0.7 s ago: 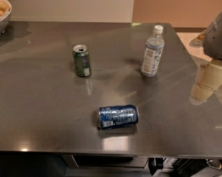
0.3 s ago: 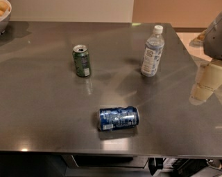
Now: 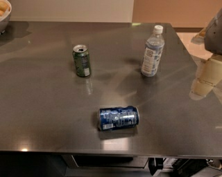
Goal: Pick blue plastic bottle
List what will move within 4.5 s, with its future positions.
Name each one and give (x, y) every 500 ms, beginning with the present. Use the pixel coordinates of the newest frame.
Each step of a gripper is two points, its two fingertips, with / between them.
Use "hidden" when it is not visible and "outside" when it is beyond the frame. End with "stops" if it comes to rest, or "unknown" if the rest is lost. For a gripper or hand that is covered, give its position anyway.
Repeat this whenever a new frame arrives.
clear plastic bottle with white cap: (153, 53) (153, 53) (153, 53) (153, 53) (153, 53) (153, 53) (153, 52) (152, 51) (150, 46) (147, 37)
robot gripper: (196, 96)/(193, 40) (191, 87)/(194, 36) (183, 79)/(191, 35) (173, 73)/(185, 35) (164, 68)/(178, 36) (155, 64)/(172, 37) (151, 60)/(162, 40) (148, 56)/(155, 41) (146, 51)/(153, 38) (143, 41)/(150, 29)

